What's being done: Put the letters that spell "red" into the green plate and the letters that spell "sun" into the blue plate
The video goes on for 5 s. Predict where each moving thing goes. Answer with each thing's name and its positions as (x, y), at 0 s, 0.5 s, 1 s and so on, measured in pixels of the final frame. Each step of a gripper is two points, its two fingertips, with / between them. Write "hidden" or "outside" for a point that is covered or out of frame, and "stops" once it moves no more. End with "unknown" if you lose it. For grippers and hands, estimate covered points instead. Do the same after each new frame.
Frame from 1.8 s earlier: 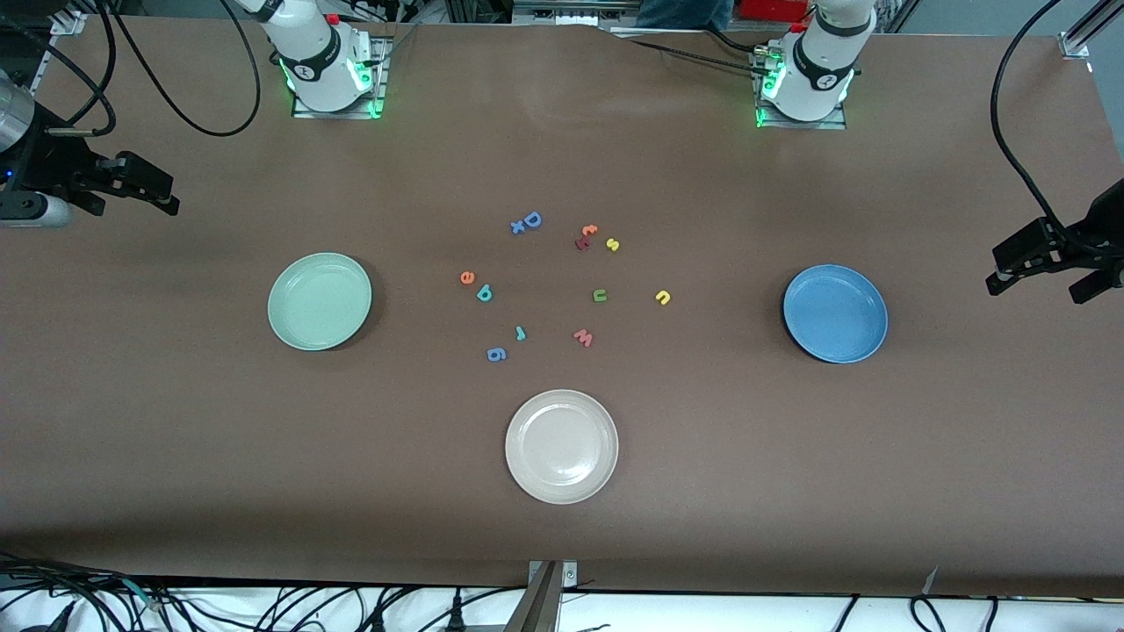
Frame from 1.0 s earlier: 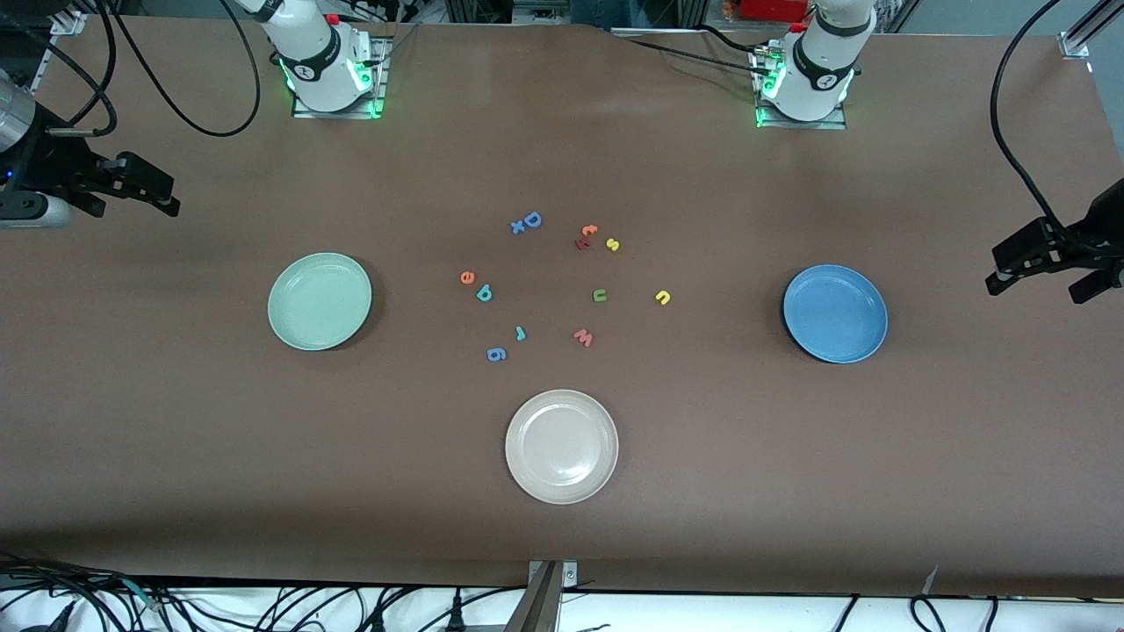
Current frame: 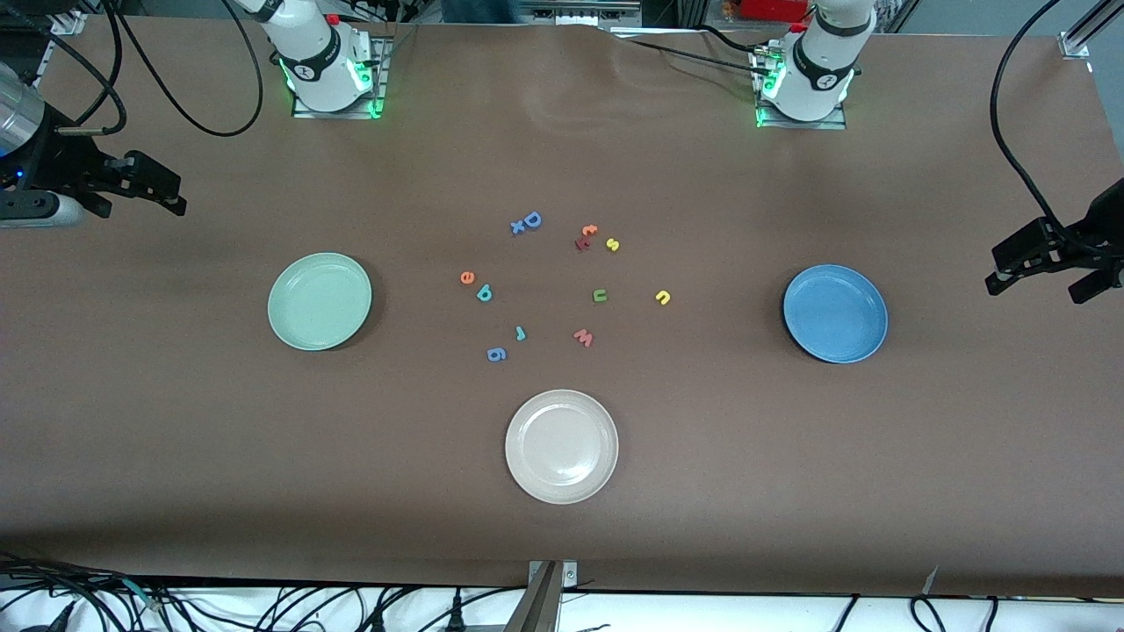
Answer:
robot's right gripper: (112, 212)/(181, 210) (113, 212)/(181, 210) (113, 212)/(182, 210) (114, 212)/(182, 210) (114, 212)/(183, 210) (114, 212)/(183, 210) (115, 212)/(183, 210) (115, 212)/(183, 210) (115, 211)/(183, 208) (124, 195)/(192, 191) (147, 194)/(217, 187)

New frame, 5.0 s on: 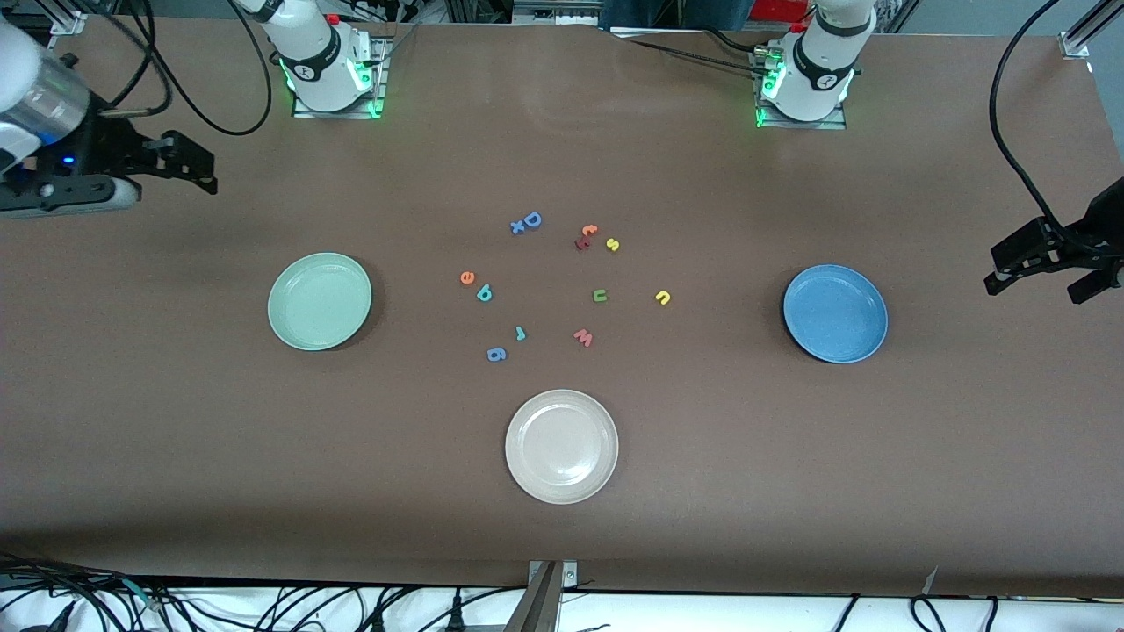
robot's left gripper: (990, 288)/(1068, 295) (990, 288)/(1068, 295) (990, 287)/(1068, 295) (988, 286)/(1066, 294) (984, 282)/(1060, 288) (936, 277)/(1006, 284) (836, 265)/(896, 278) (800, 254)/(858, 273) (753, 252)/(803, 279) (707, 258)/(748, 290) (673, 262)/(706, 293)
robot's right gripper: (144, 194)/(213, 188) (218, 207)/(284, 196) (353, 239)/(412, 236) (404, 263)/(456, 260) (441, 273)/(481, 272) (457, 288)/(491, 286) (468, 293)/(497, 290) (474, 295)/(496, 293) (478, 295)/(492, 294) (460, 303)/(474, 302) (385, 307)/(400, 304)

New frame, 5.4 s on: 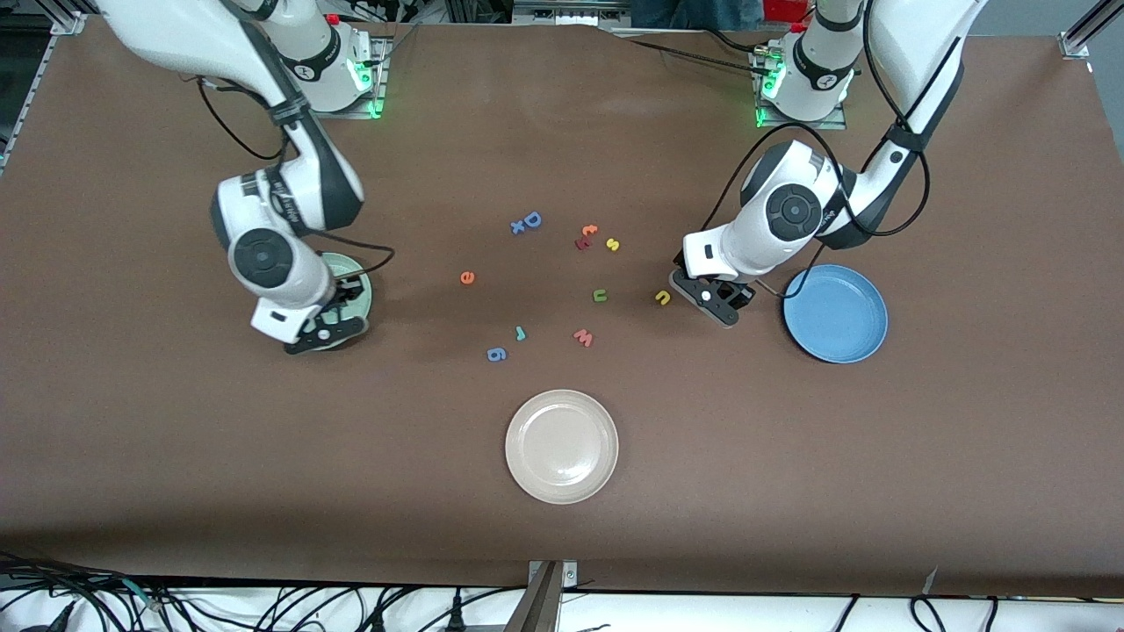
teal letter d: (344, 297) (307, 286) (307, 288) hidden (307, 288) (307, 288) (307, 288) (307, 288) (307, 288) (307, 288) hidden
robot's left gripper: (683, 275)/(714, 300) (684, 291)/(720, 311) (660, 295)/(696, 312) (654, 300)/(687, 318) (655, 293)/(685, 315) (657, 293)/(678, 309) (665, 300)/(675, 308) (690, 315)/(701, 322) (767, 327)/(779, 333) (793, 314)/(806, 319) (814, 310)/(827, 315)
robot's right gripper: (326, 307)/(341, 302) (300, 294)/(314, 290) (291, 299)/(328, 286) (356, 279)/(403, 274) (431, 273)/(470, 277) (450, 273)/(481, 278) (453, 276)/(482, 281) (462, 280)/(475, 282) (449, 287)/(462, 289) (394, 288)/(408, 288) (341, 301)/(355, 298)

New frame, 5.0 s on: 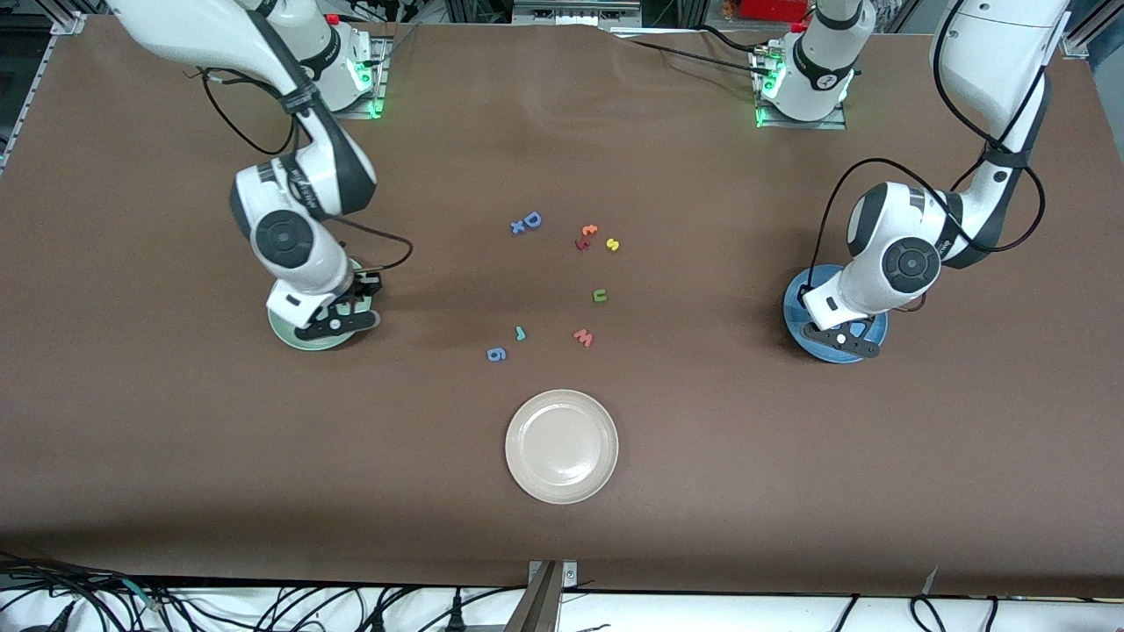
teal letter r: (520, 332) (520, 332) (520, 332) (520, 332) (520, 332) (520, 332) hidden hidden hidden hidden (465, 340)
robot's left gripper: (813, 311)/(826, 315) (799, 305)/(839, 318) (742, 299)/(785, 321) (667, 287)/(714, 296) (623, 296)/(668, 284) (599, 298)/(639, 282) (589, 296)/(628, 282) (590, 295)/(629, 283) (586, 291)/(625, 280) (586, 292)/(620, 283) (590, 293)/(616, 287)
robot's right gripper: (344, 301)/(358, 298) (325, 302)/(338, 298) (322, 302)/(347, 296) (367, 293)/(401, 289) (445, 304)/(472, 303) (496, 328)/(514, 325) (507, 337)/(524, 332) (511, 335)/(527, 331) (516, 335)/(525, 332) (508, 342)/(515, 340) (471, 333)/(476, 332)

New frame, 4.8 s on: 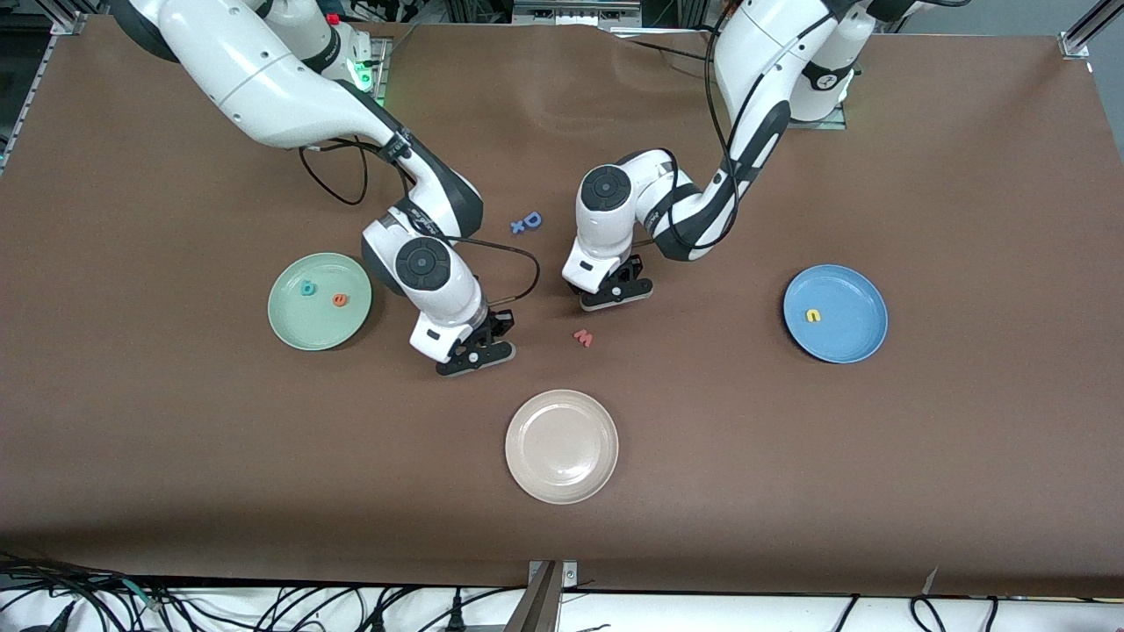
teal letter r: (495, 339) (418, 341) hidden hidden hidden hidden (307, 312) stops
robot's left gripper: (589, 293)/(616, 287) (590, 293)/(615, 287) (592, 295)/(615, 290) (596, 298)/(614, 293) (605, 303)/(618, 301) (671, 328)/(685, 328) (773, 340)/(788, 343) (831, 318)/(844, 324) (841, 309)/(856, 316) (817, 307)/(860, 329) (720, 283)/(765, 303)
robot's right gripper: (484, 342)/(489, 341) (408, 335)/(414, 332) (332, 308)/(338, 305) (298, 309)/(303, 307) (293, 311)/(310, 305) (284, 314)/(330, 300) (250, 308)/(306, 297) (193, 268)/(255, 267) (113, 247)/(183, 252) (107, 224)/(174, 225) (109, 221)/(177, 220)

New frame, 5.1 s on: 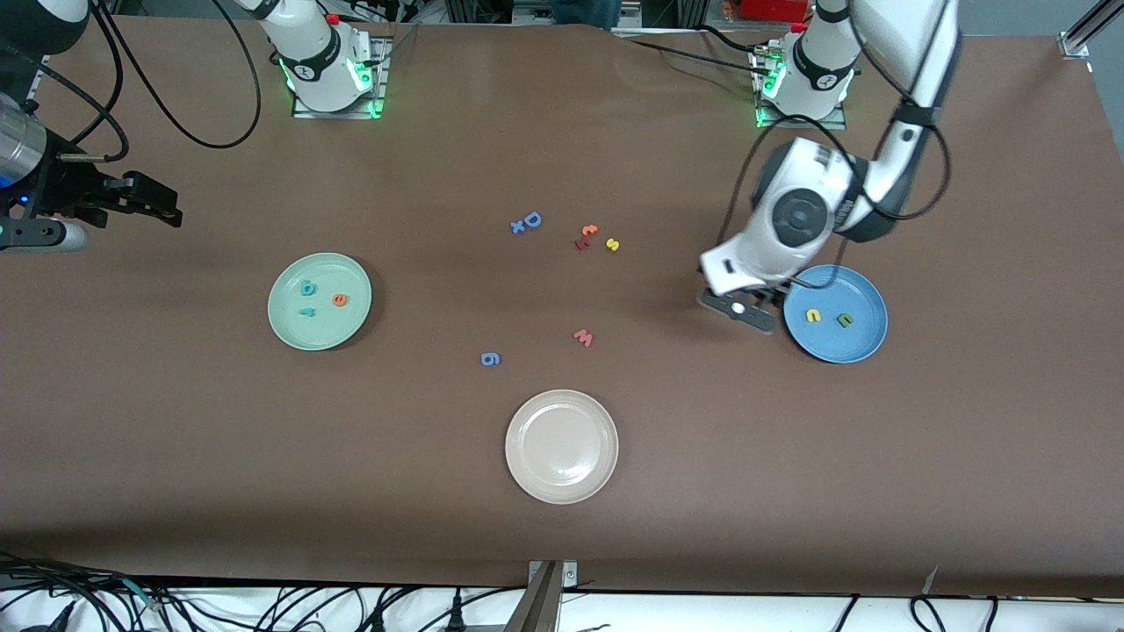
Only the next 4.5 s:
robot's left gripper: (708, 278)/(753, 298) (625, 245)/(663, 269) (609, 240)/(642, 266) (605, 230)/(636, 258) (606, 230)/(637, 257) (606, 233)/(635, 260) (605, 239)/(629, 261) (606, 243)/(625, 261) (610, 248)/(621, 258) (625, 265)/(637, 275)

